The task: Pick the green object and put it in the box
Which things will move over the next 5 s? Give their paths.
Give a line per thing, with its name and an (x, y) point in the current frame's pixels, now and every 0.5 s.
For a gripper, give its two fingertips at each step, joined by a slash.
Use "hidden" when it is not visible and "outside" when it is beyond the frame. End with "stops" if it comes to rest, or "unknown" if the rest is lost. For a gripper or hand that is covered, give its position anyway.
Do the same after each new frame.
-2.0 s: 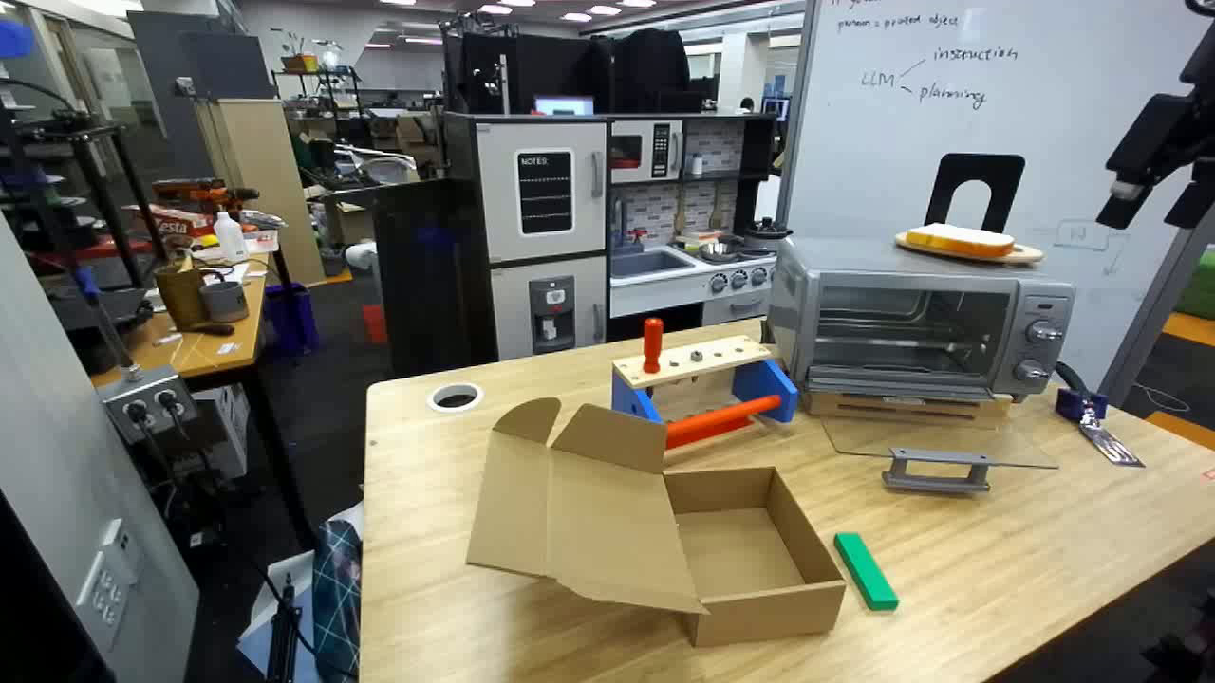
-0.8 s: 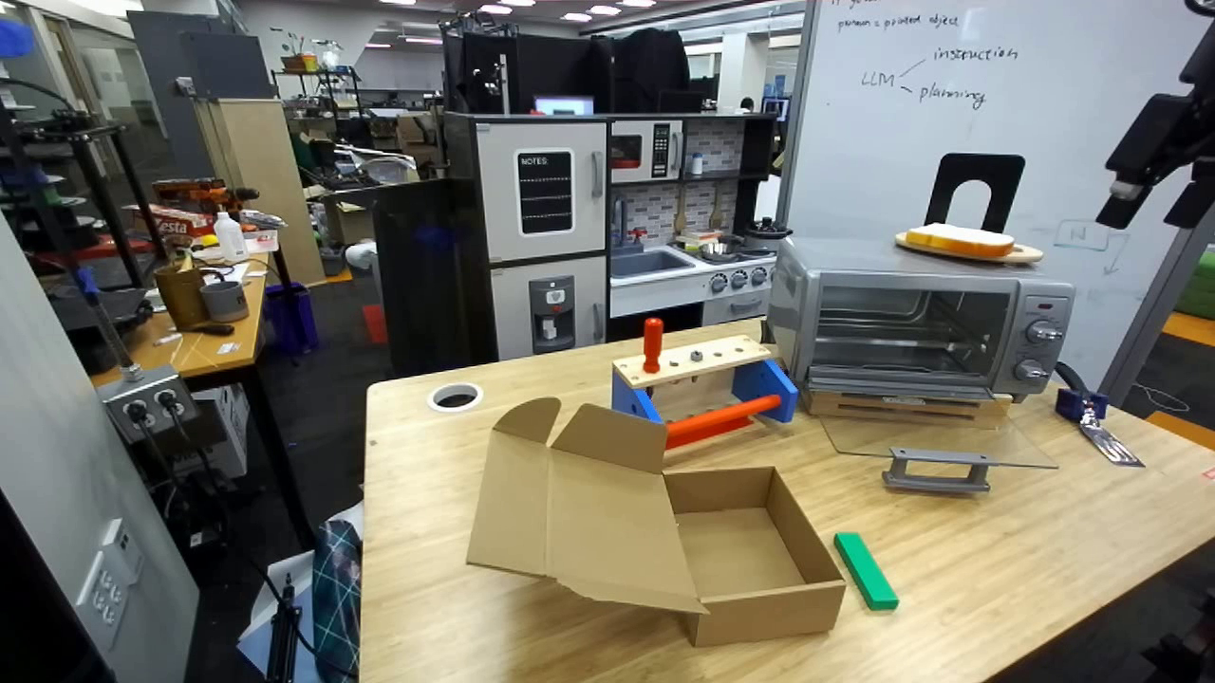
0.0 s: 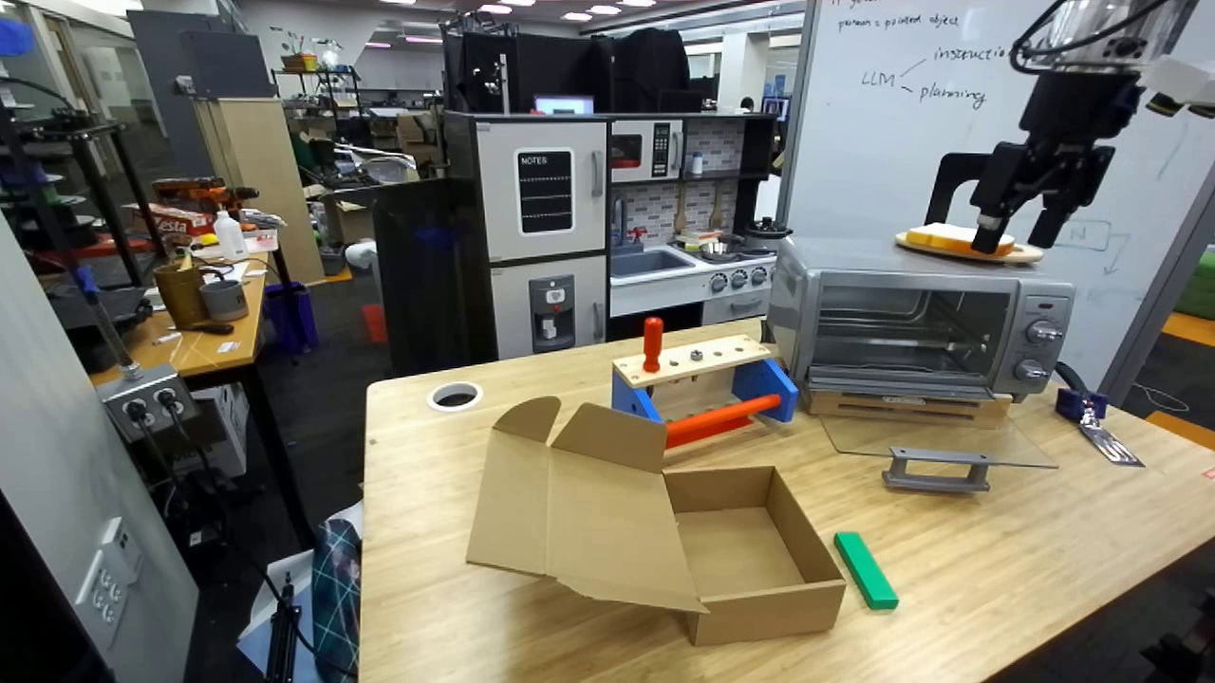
gripper: (1036, 245)/(986, 251) (1018, 245)/(969, 252) (1032, 256)/(976, 266) (1036, 282)/(973, 296) (1028, 296)/(964, 302) (1028, 296)/(963, 302) (1025, 303)/(959, 311) (996, 359)/(924, 370) (987, 417)/(914, 437) (987, 414)/(914, 434) (986, 457)/(912, 477)

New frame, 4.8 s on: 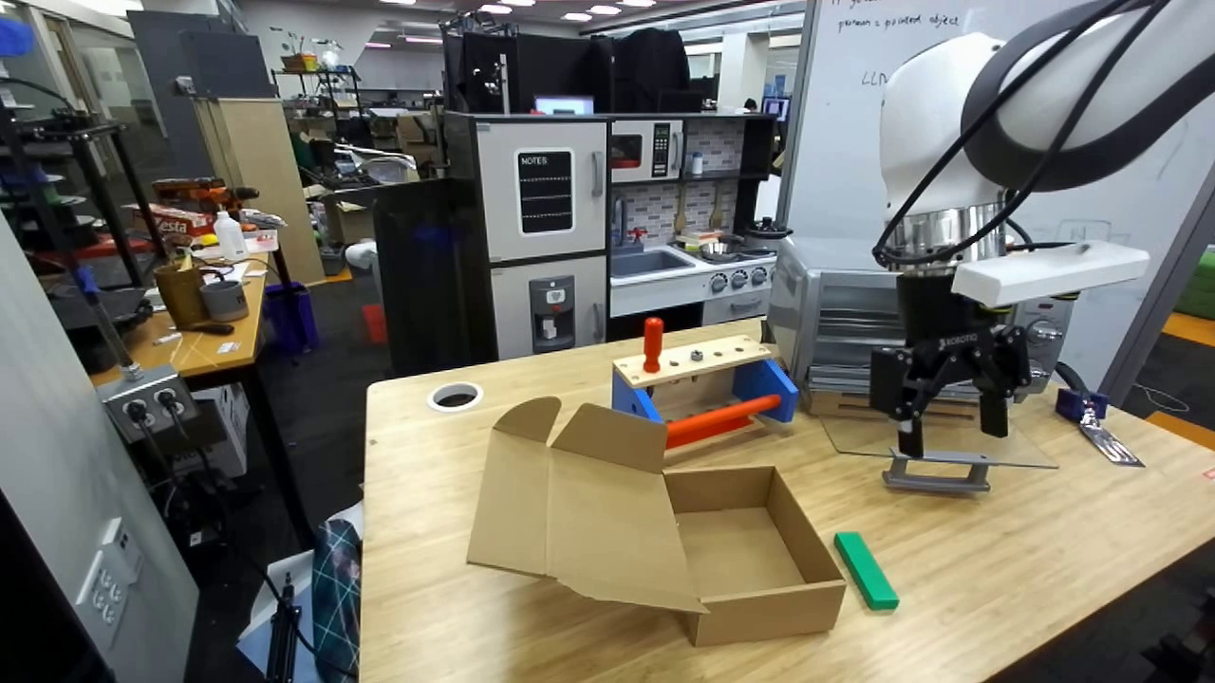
gripper: (987, 434)/(914, 454) (986, 481)/(910, 502) (982, 472)/(907, 491) (974, 438)/(900, 451) (942, 457)/(869, 469) (924, 469)/(847, 475) (942, 495)/(861, 502) (949, 501)/(871, 513) (917, 524)/(844, 538) (899, 527)/(828, 541) (899, 527)/(828, 541)

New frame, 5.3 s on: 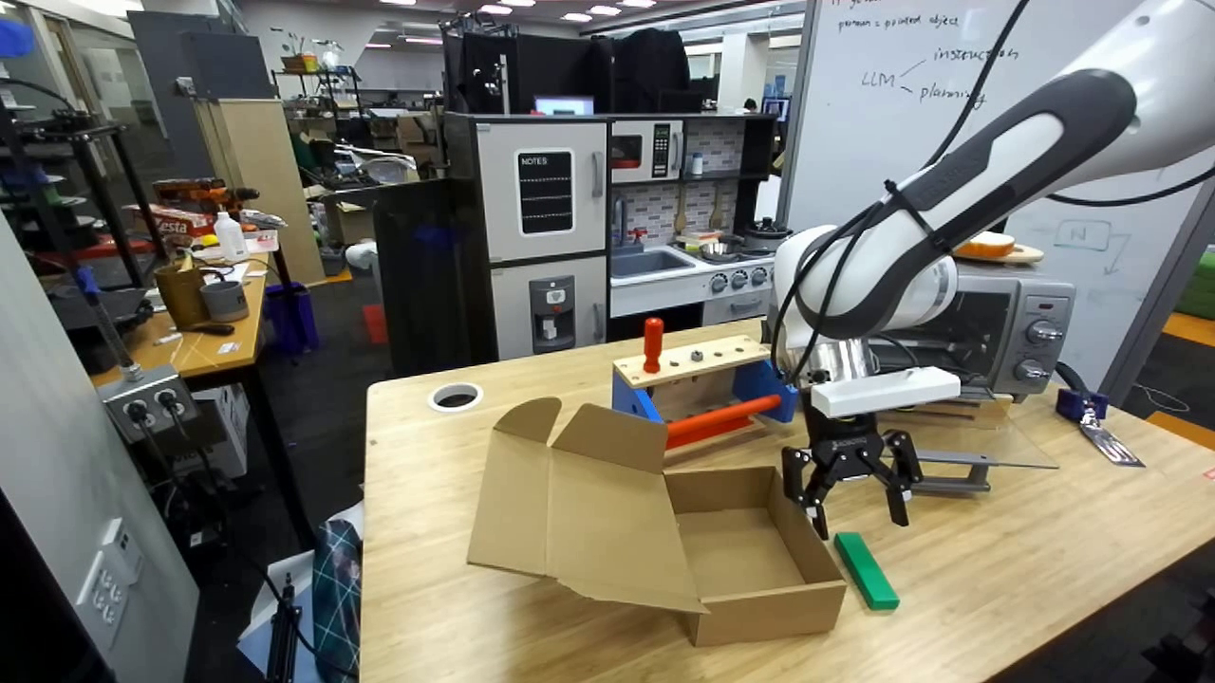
green rectangular block: (866, 571) (866, 571) (866, 571) (866, 571) (866, 571) (866, 571) (866, 571) (867, 571) (881, 577) (892, 548) (903, 520)
gripper: (896, 525)/(826, 539) (889, 508)/(819, 518) (901, 536)/(831, 545) (890, 544)/(820, 552) (889, 545)/(820, 552) (889, 545)/(821, 553) (900, 551)/(832, 561) (890, 561)/(851, 568) (889, 569)/(865, 573) (897, 549)/(874, 554) (913, 516)/(890, 525)

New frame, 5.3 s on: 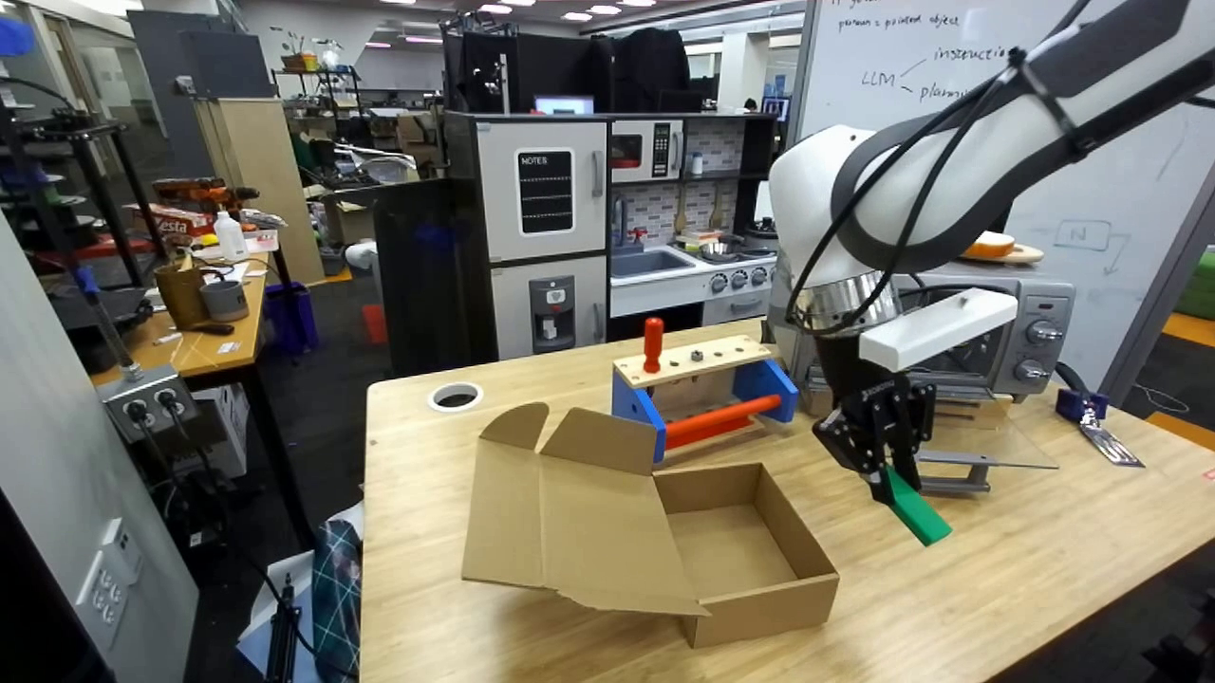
green rectangular block: (909, 505) (897, 473) (847, 446) (799, 465) (786, 485) (781, 506) (777, 527) (776, 547) (783, 557) (781, 561) (769, 571)
gripper: (906, 488)/(885, 500) (895, 456)/(875, 469) (840, 424)/(823, 440) (792, 443)/(777, 462) (756, 452)/(744, 472) (770, 489)/(759, 508) (768, 509)/(756, 527) (767, 531)/(756, 551) (776, 542)/(765, 562) (781, 538)/(770, 558) (793, 530)/(770, 569)

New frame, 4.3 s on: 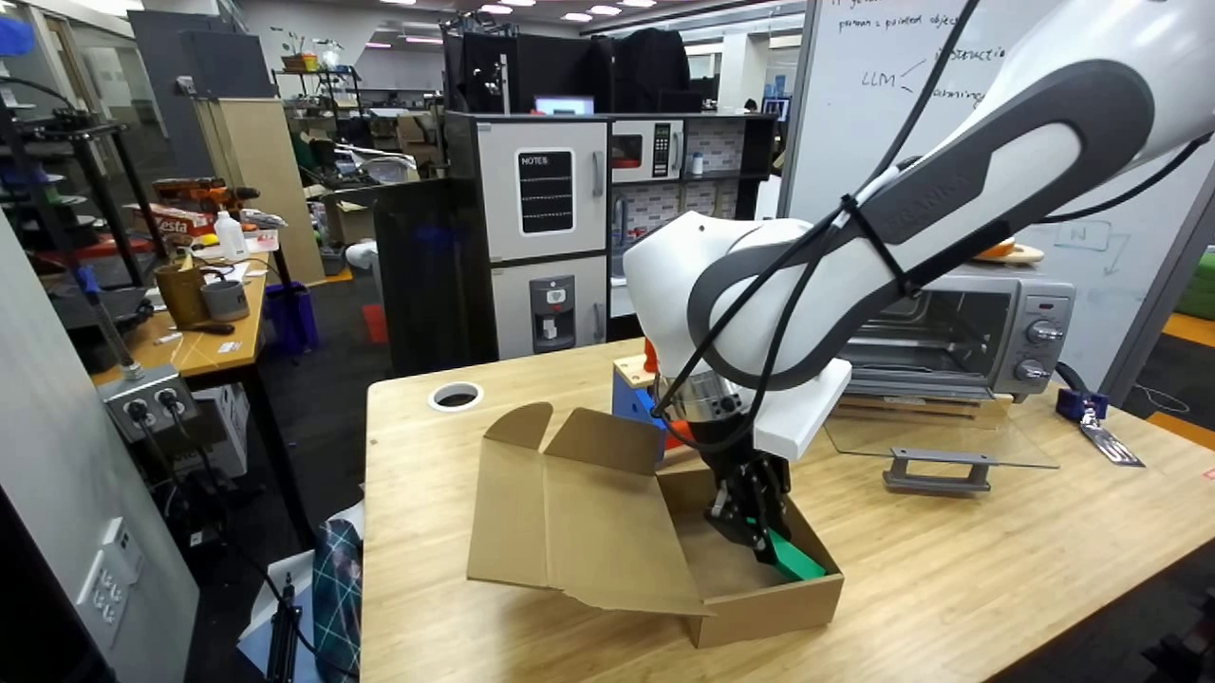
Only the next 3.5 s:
gripper: (778, 540)/(767, 560) (789, 535)/(772, 564) (796, 517)/(762, 572) (801, 486)/(766, 541) (918, 437)/(872, 487) (1049, 451)/(980, 487) (1067, 457)/(991, 484) (1067, 457)/(991, 485)

